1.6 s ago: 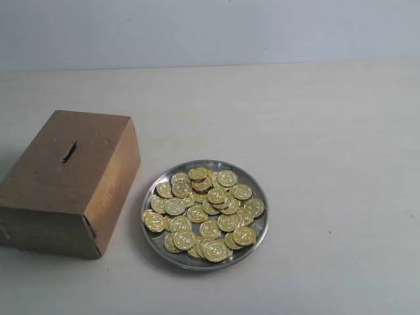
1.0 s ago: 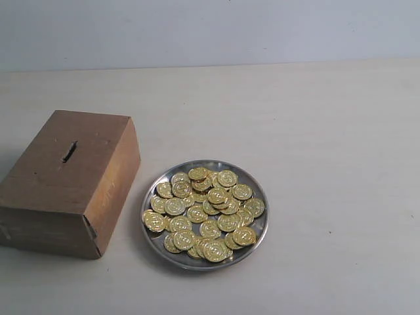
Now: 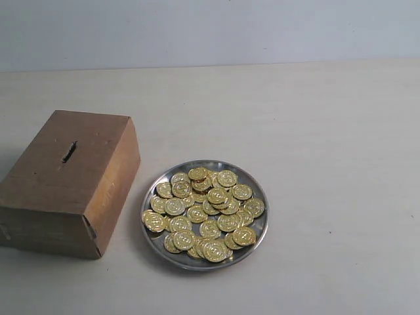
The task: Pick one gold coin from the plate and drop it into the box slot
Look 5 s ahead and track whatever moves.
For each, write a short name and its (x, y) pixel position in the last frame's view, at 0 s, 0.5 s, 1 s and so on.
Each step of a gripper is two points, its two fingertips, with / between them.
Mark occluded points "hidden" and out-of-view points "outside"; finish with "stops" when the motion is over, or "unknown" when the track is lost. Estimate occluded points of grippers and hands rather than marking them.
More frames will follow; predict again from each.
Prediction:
gold coin: (217, 196) (217, 196) (217, 196) (217, 196) (218, 196) (219, 196) (219, 198) (213, 203) (211, 203) (204, 197) (183, 185)
robot's left gripper: outside (79, 203)/(79, 203) (81, 198)/(81, 198) (80, 197)/(81, 198) (81, 198)/(81, 198) (81, 198)/(81, 198) (81, 198)/(81, 198) (81, 198)/(81, 198) (81, 198)/(81, 198) (85, 188)/(87, 197) (114, 182)/(105, 235)
robot's right gripper: outside (241, 161)/(241, 161) (205, 192)/(230, 171) (201, 195)/(226, 175) (202, 213)/(224, 190) (206, 212)/(225, 192) (209, 209)/(225, 193) (203, 197)/(219, 181) (204, 203)/(220, 185) (206, 199)/(220, 179) (174, 201)/(185, 178)

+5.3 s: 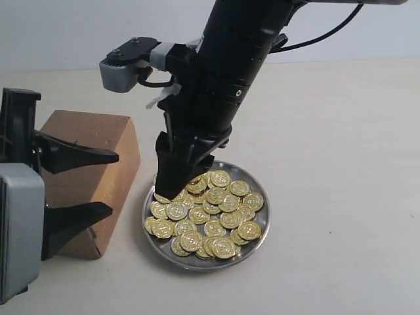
gold coin: (164, 180) (149, 164) (124, 169) (123, 170) (123, 171) (133, 172) (56, 79) (49, 93) (37, 128) (44, 141) (58, 146)
robot's left gripper: (125, 156)/(117, 209) (129, 153)/(121, 206) (130, 137)/(124, 190) (142, 160)/(135, 193) (137, 166)/(137, 168) (137, 166)/(137, 168) (70, 86)/(72, 87) (59, 106)/(61, 106) (47, 140)/(49, 140) (50, 151)/(52, 151) (63, 155)/(64, 155)
robot's right gripper: (162, 199)/(172, 175) (142, 188)/(156, 164) (119, 200)/(133, 169) (120, 199)/(135, 169) (120, 199)/(135, 169) (150, 189)/(169, 142) outside outside outside (392, 59)/(392, 59) (383, 51)/(383, 50)

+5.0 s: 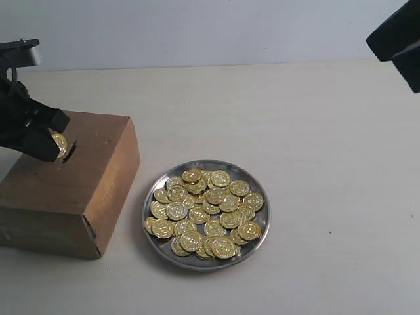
gold coin: (58, 146) (64, 144) (66, 149) hidden hidden hidden hidden hidden hidden hidden hidden
robot's left gripper: (63, 155)/(64, 155) (68, 154)/(69, 154) (68, 154)/(69, 154) (61, 150)/(77, 153) outside outside outside outside stops
robot's right gripper: (383, 51)/(383, 50) (383, 51)/(383, 50) (383, 51)/(383, 50) (381, 44)/(381, 44) outside (399, 135)/(399, 135) (356, 205)/(356, 205) (362, 220)/(362, 220) (357, 212)/(357, 212) outside outside

